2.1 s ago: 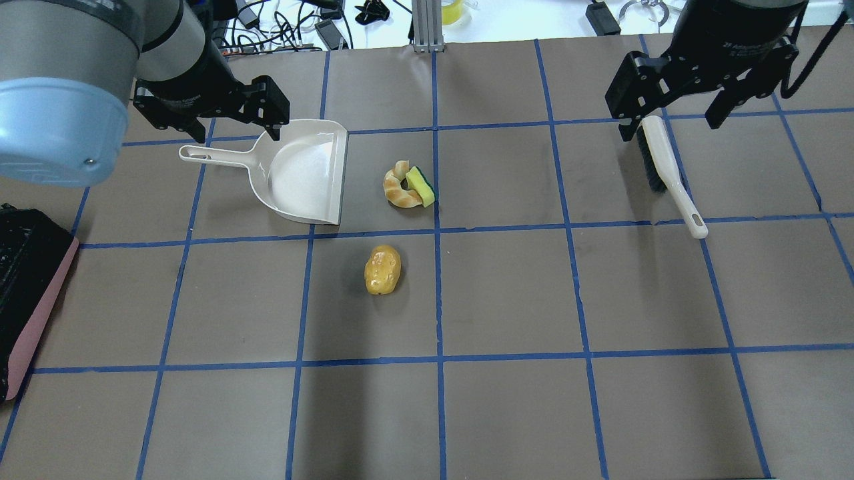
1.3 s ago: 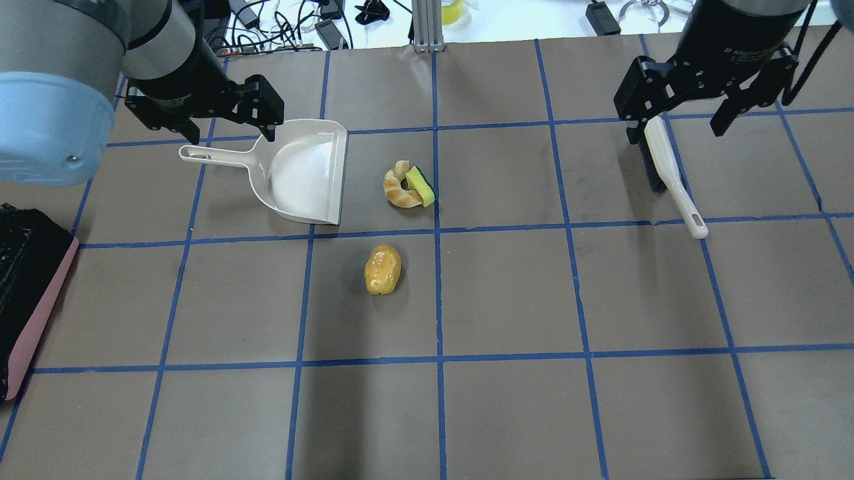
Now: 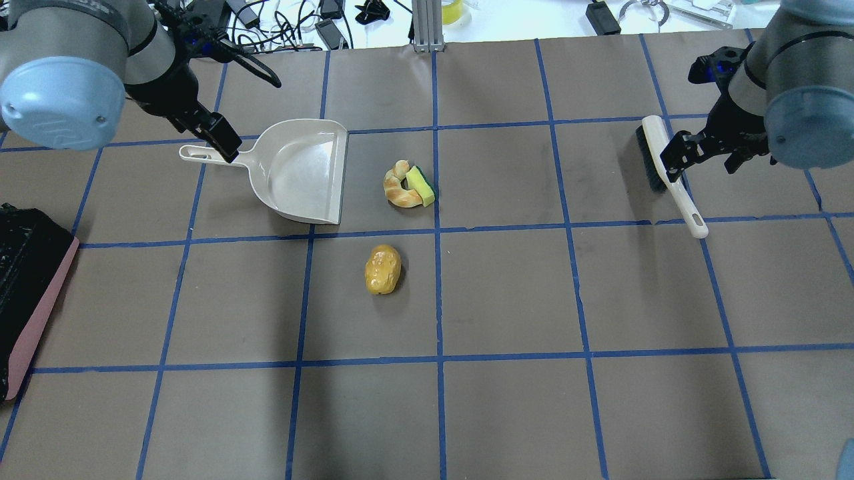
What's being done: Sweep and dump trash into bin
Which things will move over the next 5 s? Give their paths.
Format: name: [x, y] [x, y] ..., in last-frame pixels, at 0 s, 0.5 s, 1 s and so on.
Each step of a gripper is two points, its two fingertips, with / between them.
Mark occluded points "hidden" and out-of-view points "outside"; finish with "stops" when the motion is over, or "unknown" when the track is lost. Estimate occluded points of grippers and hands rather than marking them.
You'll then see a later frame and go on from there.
white hand brush with black bristles: [670, 173] [670, 173] [670, 173] [670, 173] [668, 172] [651, 162] [634, 151] [615, 142] [550, 159] [495, 173] [457, 182]
robot's left gripper: [188, 133]/[233, 159] [190, 132]/[214, 168] [202, 127]/[203, 168] [208, 119]/[207, 159] [218, 134]/[216, 172] [224, 145]/[221, 180] [226, 157]/[224, 174] stops
robot's right gripper: [671, 178]/[725, 170] [668, 200]/[718, 195] [664, 209]/[709, 204] [663, 215]/[704, 212] [669, 217]/[696, 215] [676, 215]/[690, 214] [682, 196]/[697, 195] [620, 187]/[635, 186] [543, 208]/[557, 206] [489, 217]/[503, 216] [449, 229]/[463, 229]

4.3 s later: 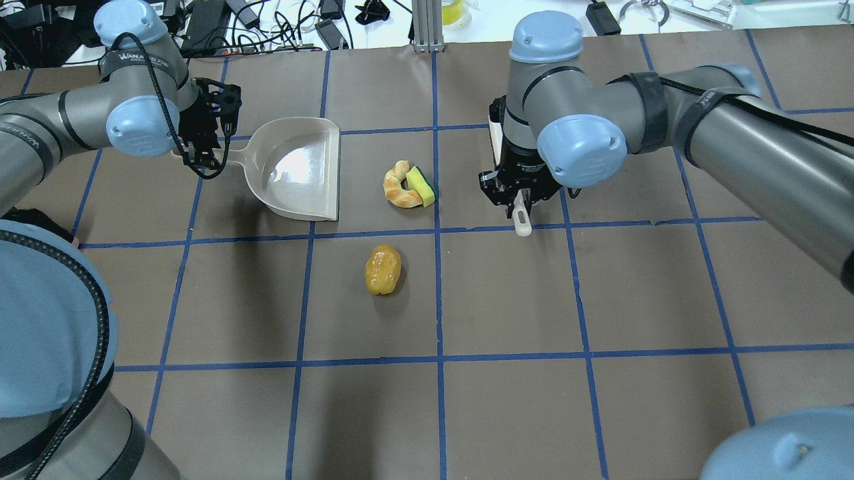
white dustpan: [276, 167] [277, 166] [277, 166] [278, 165] [278, 164] [278, 164] [278, 164] [279, 166] [280, 171] [278, 187] [268, 218]
white hand brush with black bristles: [508, 169] [471, 179] [434, 188] [387, 189] [333, 184] [321, 182] [343, 172] [384, 152] [424, 157] [445, 160] [445, 185]
croissant: [399, 187] [394, 186] [388, 186] [386, 185] hidden hidden [304, 155] [308, 158] [311, 163] [311, 179] [303, 210]
yellow-green sponge: [420, 185] hidden hidden hidden hidden hidden [306, 171] [308, 174] [309, 181] [305, 198] [296, 230]
robot's left gripper: [220, 158]/[218, 171] [222, 157]/[220, 170] [221, 154]/[219, 168] [221, 153]/[219, 167] [219, 149]/[217, 163] [218, 148]/[216, 162] [219, 148]/[217, 162] [220, 150]/[218, 165] [220, 155]/[218, 169] [219, 169]/[216, 183] [206, 196]/[201, 211]
robot's right gripper: [508, 215]/[522, 214] [463, 225]/[477, 225] [426, 238]/[440, 238] [375, 236]/[388, 238] [313, 230]/[326, 234] [300, 234]/[313, 238] [331, 225]/[345, 228] [379, 203]/[394, 205] [427, 214]/[443, 215] [441, 214]/[458, 216] [441, 237]/[458, 239]

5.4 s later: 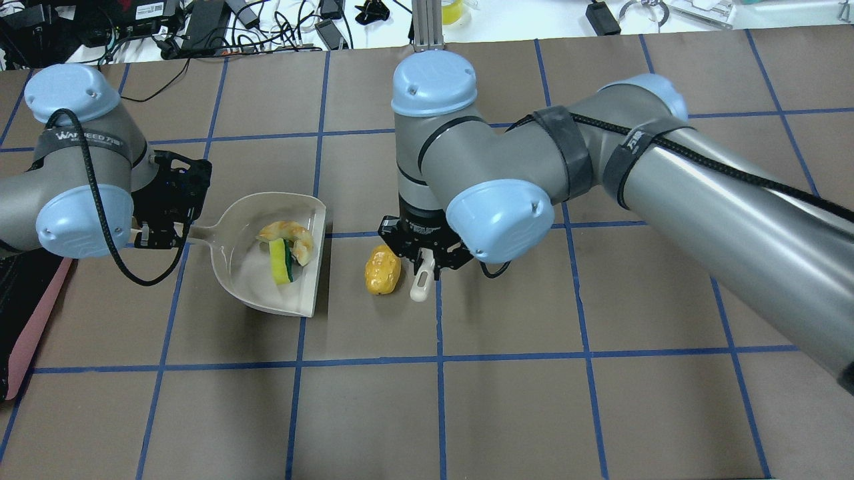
white hand brush with black bristles: [438, 227] [425, 264] [414, 287] [409, 291] [405, 290] [399, 288] [371, 279] [338, 265] [313, 254] [323, 259] [335, 261]
robot's left gripper: [186, 230]/[182, 247] [183, 237]/[179, 253] [190, 223]/[187, 239] [196, 231]/[192, 247] [199, 239]/[195, 255] [202, 244]/[199, 260] stops
robot's right gripper: [421, 272]/[437, 275] [403, 307]/[418, 311] [395, 327]/[410, 331] [391, 333]/[405, 336] [389, 332]/[404, 335] [382, 330]/[396, 333] [350, 324]/[364, 328] [301, 300]/[315, 305] [288, 294]/[302, 299] [302, 299]/[315, 304] [320, 305]/[334, 309]

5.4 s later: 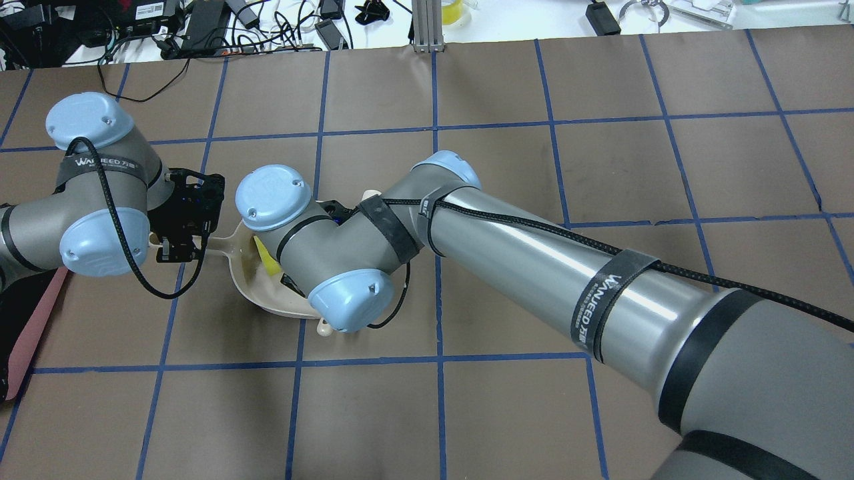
white dustpan: [266, 256] [262, 246] [207, 219] [101, 202] [25, 213] hidden hidden hidden hidden hidden [5, 211]
white hand brush with black bristles: [346, 263] [374, 242] [442, 197] [542, 146] [633, 134] [675, 144] [687, 156] [691, 166] stops
croissant: hidden [274, 224] [226, 202] [125, 184] hidden hidden hidden hidden [1, 272] hidden hidden
yellow-green sponge: [270, 255] [265, 244] [210, 217] [104, 201] hidden hidden hidden hidden hidden hidden hidden
yellow potato: hidden [306, 217] [255, 190] [150, 160] [43, 170] hidden hidden hidden [17, 248] stops
robot's left gripper: [204, 244]/[201, 260] [202, 244]/[200, 260] [156, 232]/[155, 247] [28, 214]/[25, 231] outside outside outside outside outside outside outside
robot's right gripper: [332, 306]/[346, 309] [361, 293]/[375, 295] [426, 251]/[443, 251] [538, 197]/[556, 196] [650, 179]/[667, 179] [683, 190]/[699, 188] [700, 198]/[715, 197] [700, 208]/[714, 206] stops

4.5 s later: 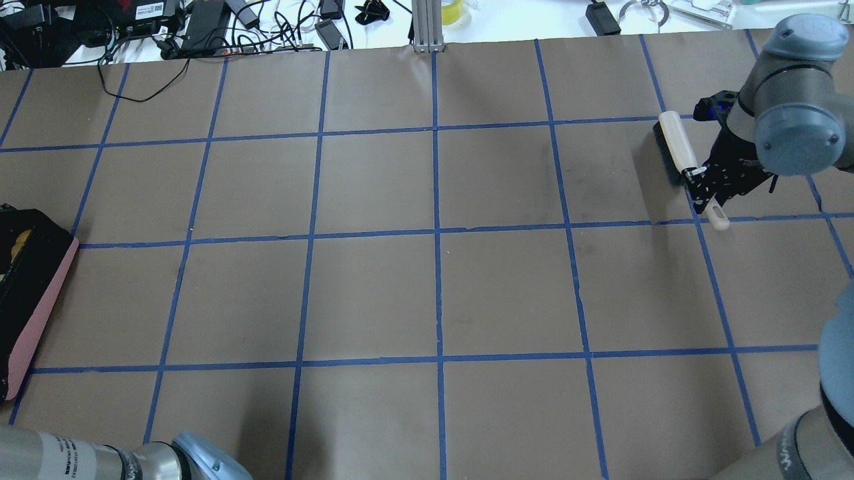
white dustpan: hidden [5, 211] [102, 214] [210, 219] [260, 242] [274, 267] [280, 280] stops
robot's left gripper: outside outside outside [159, 178]/[152, 194] [197, 223]/[191, 239] [211, 257]/[207, 274] [215, 268]/[211, 285] [216, 262]/[210, 286] [206, 230]/[200, 267] [204, 215]/[200, 253] [212, 235]/[205, 276]
robot's right gripper: [698, 210]/[712, 208] [696, 211]/[711, 210] [696, 214]/[710, 212] [695, 214]/[710, 213] [688, 215]/[717, 212] [692, 205]/[729, 202] [707, 172]/[763, 168] [682, 140]/[751, 135] [608, 146]/[675, 137] [582, 148]/[648, 142] [591, 156]/[658, 150]

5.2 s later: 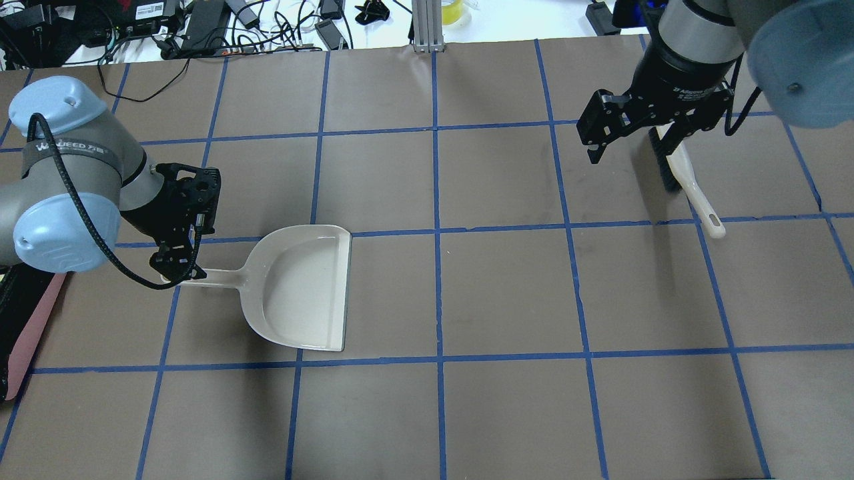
white dustpan: [279, 285] [279, 285] [279, 285] [277, 278] [263, 237] [259, 191] [278, 179] stops
robot's left gripper: [212, 238]/[204, 278] [212, 252]/[204, 296] [206, 258]/[199, 301] [207, 270]/[203, 292] [188, 232]/[186, 248] [187, 186]/[185, 201] [214, 170]/[212, 183] [213, 154]/[210, 175] [204, 125]/[208, 166] [182, 149]/[221, 181] [181, 187]/[249, 202]

